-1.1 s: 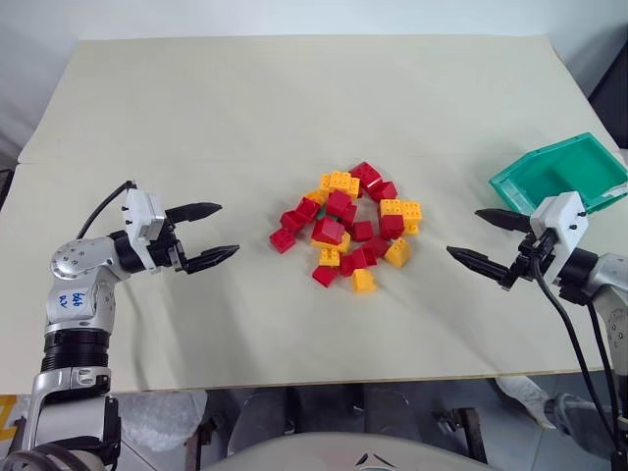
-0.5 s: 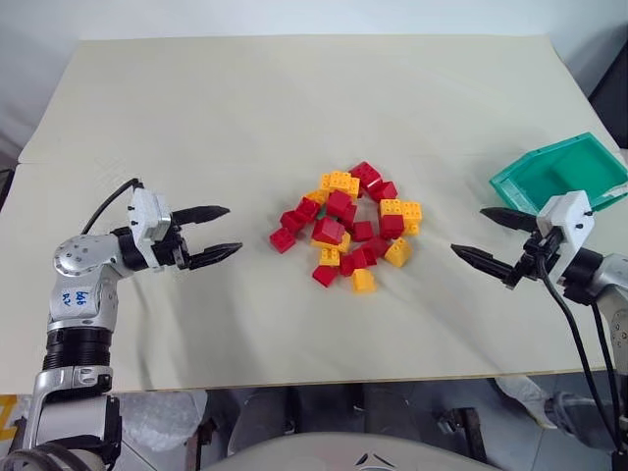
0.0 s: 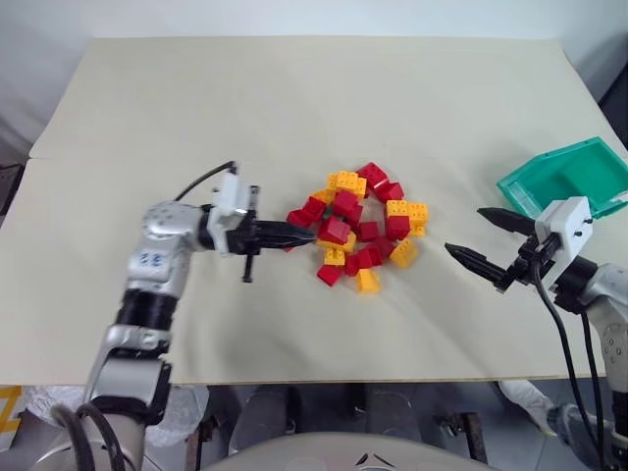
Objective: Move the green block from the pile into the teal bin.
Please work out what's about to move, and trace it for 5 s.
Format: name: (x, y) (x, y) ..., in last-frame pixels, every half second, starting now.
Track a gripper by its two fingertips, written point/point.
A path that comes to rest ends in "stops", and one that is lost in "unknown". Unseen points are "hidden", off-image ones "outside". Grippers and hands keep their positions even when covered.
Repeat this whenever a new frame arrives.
green block: (332, 213) (336, 210) (341, 207) (339, 207) (339, 210) (339, 210) (336, 209) (339, 204) (327, 189) (356, 178) (427, 186)
long yellow block: (346, 184) (341, 164) (334, 140) (328, 136) (331, 136) (329, 136) (327, 135) (327, 135) (329, 135) (335, 135) (341, 135)
red block: (335, 231) (331, 227) (324, 222) (313, 237) (309, 245) (308, 245) (305, 244) (305, 244) (307, 244) (312, 243) (318, 244)
left gripper: (315, 235)/(315, 237) (340, 217)/(340, 220) (344, 195)/(344, 198) (333, 211)/(334, 216) (270, 192)/(278, 209) (264, 186)/(281, 225) (339, 195)/(349, 235) (347, 193)/(350, 225) (332, 177)/(340, 202) (361, 163)/(373, 191) (437, 170)/(444, 202)
right gripper: (477, 210)/(444, 244) (478, 211)/(442, 243) (484, 208)/(445, 238) (485, 197)/(446, 228) (478, 191)/(442, 223) (477, 192)/(441, 224) (477, 198)/(439, 229) (487, 207)/(444, 234) (501, 207)/(456, 234) (557, 210)/(502, 236) (609, 224)/(545, 244)

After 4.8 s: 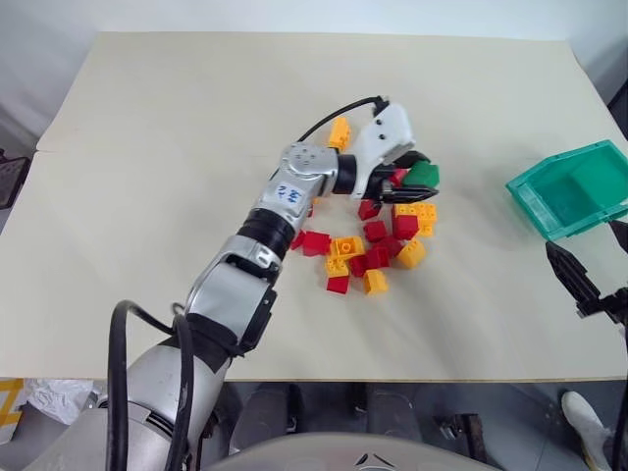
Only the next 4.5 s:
green block: (421, 177) (436, 200) (465, 246) (470, 257) (478, 262) (468, 257) (471, 259) (476, 256) (566, 175) (575, 162)
long yellow block: (339, 134) (344, 135) (344, 135) (332, 135) (337, 136) (328, 137) (331, 137) (331, 137) (330, 136) (324, 134)
left gripper: (430, 161)/(439, 192) (447, 184)/(452, 216) (455, 209)/(455, 254) (412, 170)/(413, 219) (301, 195)/(311, 240) (263, 213)/(274, 261) (292, 204)/(298, 258) (313, 191)/(320, 241) (360, 162)/(373, 212) (362, 149)/(378, 194)
right gripper: (608, 221)/(547, 242) (610, 229)/(544, 247) (596, 239)/(532, 258) (583, 228)/(522, 254) (573, 229)/(520, 256) (614, 245)/(560, 275) (504, 242)/(463, 258) (490, 249)/(463, 262) (573, 171)/(548, 183) (578, 149)/(551, 162)

